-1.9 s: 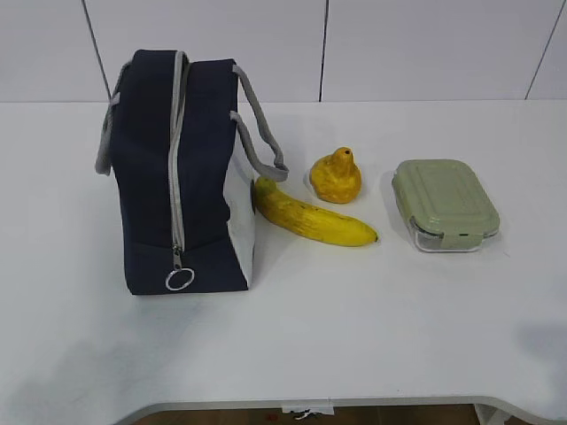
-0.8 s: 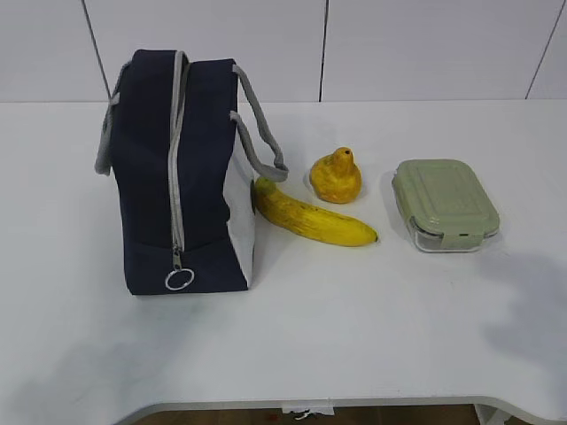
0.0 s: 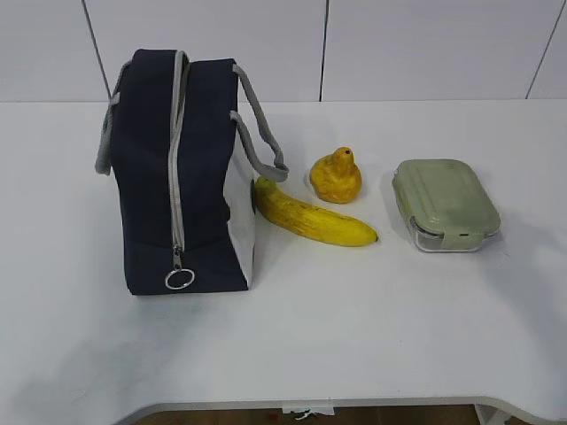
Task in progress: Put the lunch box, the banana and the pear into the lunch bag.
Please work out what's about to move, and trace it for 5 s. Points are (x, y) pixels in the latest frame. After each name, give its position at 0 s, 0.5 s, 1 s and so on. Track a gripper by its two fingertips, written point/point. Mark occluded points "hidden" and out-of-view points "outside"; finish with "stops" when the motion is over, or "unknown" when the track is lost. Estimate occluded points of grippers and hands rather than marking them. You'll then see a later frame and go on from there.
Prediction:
robot's right gripper: outside outside outside (529, 158)/(542, 175) (521, 164)/(539, 188) (493, 173)/(513, 197) (469, 187)/(490, 208) (462, 190)/(483, 210) (464, 192)/(481, 209) (464, 189)/(477, 203) (462, 187)/(479, 205)

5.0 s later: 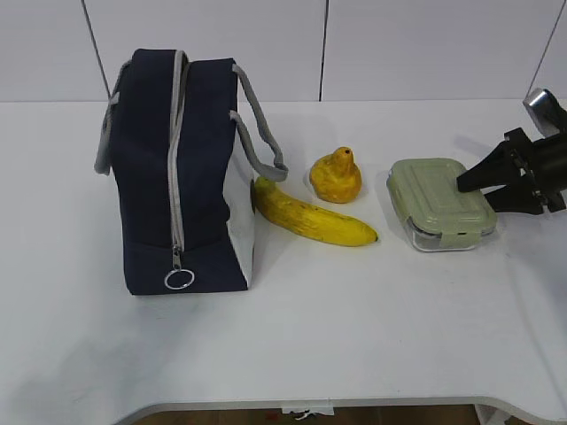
lunch box with green lid: (441, 205) (441, 205) (437, 203) (446, 183) (455, 163) (461, 117) (413, 67) (334, 38) (286, 27) (254, 28) (228, 45)
robot's left gripper: outside outside outside outside outside outside outside outside/(7, 82) (83, 97)/(106, 77) (119, 136)/(142, 123) (128, 132)/(129, 131)
robot's right gripper: (462, 187)/(479, 205) (460, 187)/(477, 206) (451, 189)/(468, 207) (452, 190)/(465, 204) (470, 171)/(485, 188) (492, 99)/(508, 119) (439, 43)/(452, 70) (354, 10)/(366, 43) outside/(322, 22) outside/(305, 24) outside/(292, 27)

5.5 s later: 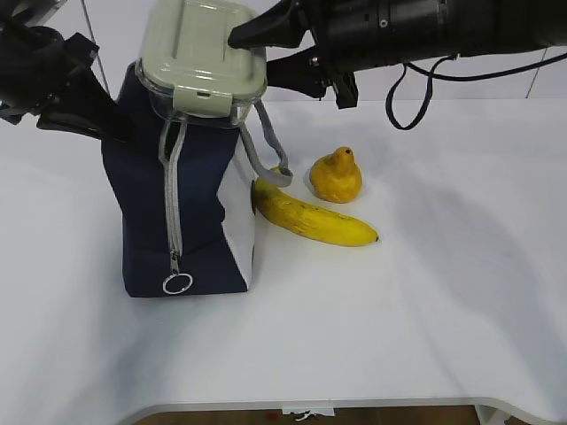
navy lunch bag: (183, 177) (182, 179) (186, 176) (184, 189) (177, 195) (178, 198) (177, 200) (177, 200) (175, 201) (169, 202) (163, 204)
lunch box with green lid: (202, 64) (243, 100) (203, 99) (198, 154) (183, 170) (178, 192) (176, 201) (174, 205) (174, 207) (170, 209) (166, 211)
robot's left gripper: (128, 135)/(129, 134) (128, 136)/(129, 136) (135, 129)/(136, 128) (137, 130)/(138, 129) (126, 146)/(127, 146) (127, 146)/(128, 145) (126, 149)/(127, 149) (124, 153)/(124, 152) (119, 156)/(120, 156) (99, 171)/(100, 171) (83, 170)/(84, 170)
robot's right gripper: (236, 43)/(252, 72) (272, 86)/(291, 103) (222, 77)/(244, 94) (210, 149)/(231, 163) (184, 153)/(205, 166) (189, 190)/(209, 200) (175, 185)/(209, 200) (209, 176)/(246, 175) (246, 151)/(283, 142) (295, 157)/(330, 140) (332, 206)/(363, 184)

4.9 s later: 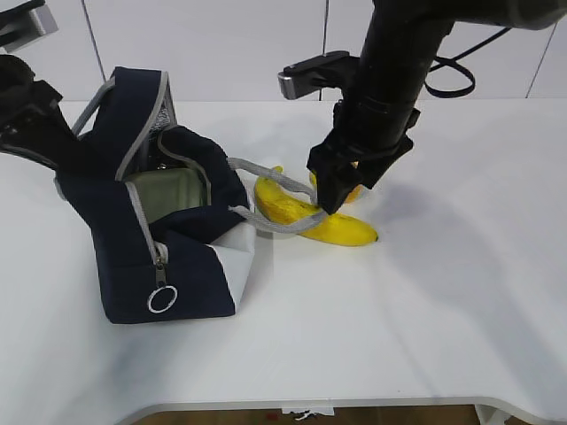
navy lunch bag: (163, 204) (163, 204) (163, 204) (163, 204) (163, 204) (163, 204) (163, 203) (165, 202) (167, 201) (169, 198) (171, 195)
yellow banana: (313, 217) (313, 217) (313, 217) (313, 217) (312, 215) (304, 186) (302, 138) (271, 118) (241, 98) (213, 118) (188, 141)
robot's left gripper: (83, 170)/(84, 170) (83, 171)/(83, 171) (83, 171)/(83, 171) (82, 171)/(83, 171) (82, 171)/(83, 171) (82, 171)/(83, 171) (82, 171)/(83, 171) (82, 172)/(83, 172) (103, 156)/(103, 156) (116, 144)/(116, 144) (121, 138)/(121, 138)
robot's right gripper: (328, 206)/(361, 185) (342, 224)/(367, 197) (334, 224)/(356, 196) (329, 246)/(350, 219) (333, 247)/(344, 234) (316, 213)/(328, 201) (336, 159)/(350, 146) (307, 107)/(325, 98) (249, 129)/(267, 126) (216, 168)/(235, 170) (180, 165)/(198, 169)

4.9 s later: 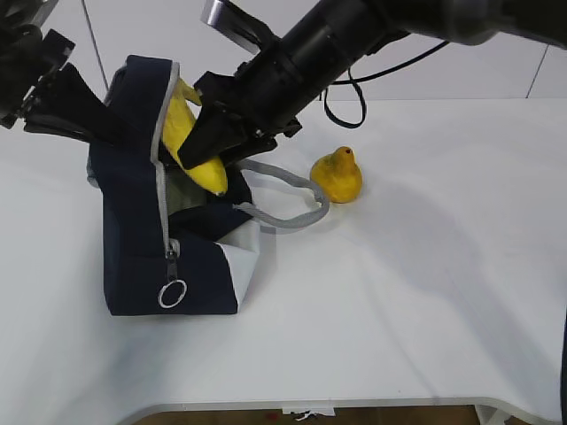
yellow banana: (190, 138) (175, 158) hidden hidden hidden (147, 177) (147, 177) (147, 177) (147, 177) hidden hidden
yellow pear: (336, 177) (336, 177) (336, 177) (336, 177) (336, 177) (336, 177) (336, 177) (336, 177) (336, 177) (334, 173) (312, 151)
robot's right gripper: (187, 161)/(205, 165) (156, 187)/(175, 189) (140, 168)/(160, 171) (134, 180)/(177, 184) (187, 148)/(225, 137) (286, 129)/(323, 118) (322, 124)/(360, 120) (325, 155)/(363, 149) (330, 169)/(357, 165) (340, 168)/(352, 165) (328, 132)/(341, 131)

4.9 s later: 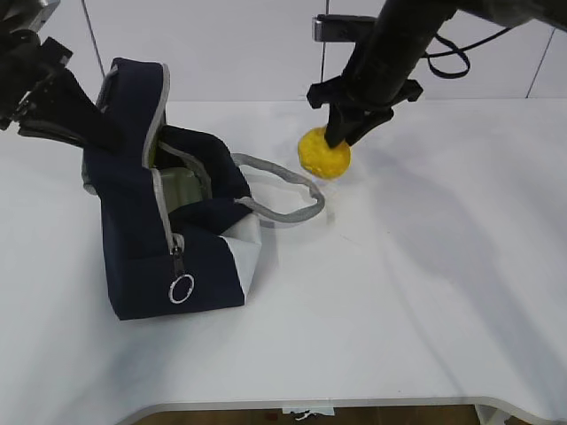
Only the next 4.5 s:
yellow pear: (324, 151) (250, 146) (192, 146) (185, 158) (178, 171) (176, 166) (177, 165) (177, 165) (177, 165) (179, 155)
robot's left gripper: (113, 146)/(114, 146) (109, 150)/(110, 150) (108, 152)/(108, 152) stops
robot's right gripper: (332, 140)/(344, 138) (276, 106)/(289, 110) (198, 144)/(212, 148) (169, 158)/(207, 166) (176, 143)/(216, 153) (167, 144)/(205, 155) (223, 160)/(259, 156) (229, 182)/(264, 177) (226, 211)/(260, 207) (246, 185)/(248, 185)

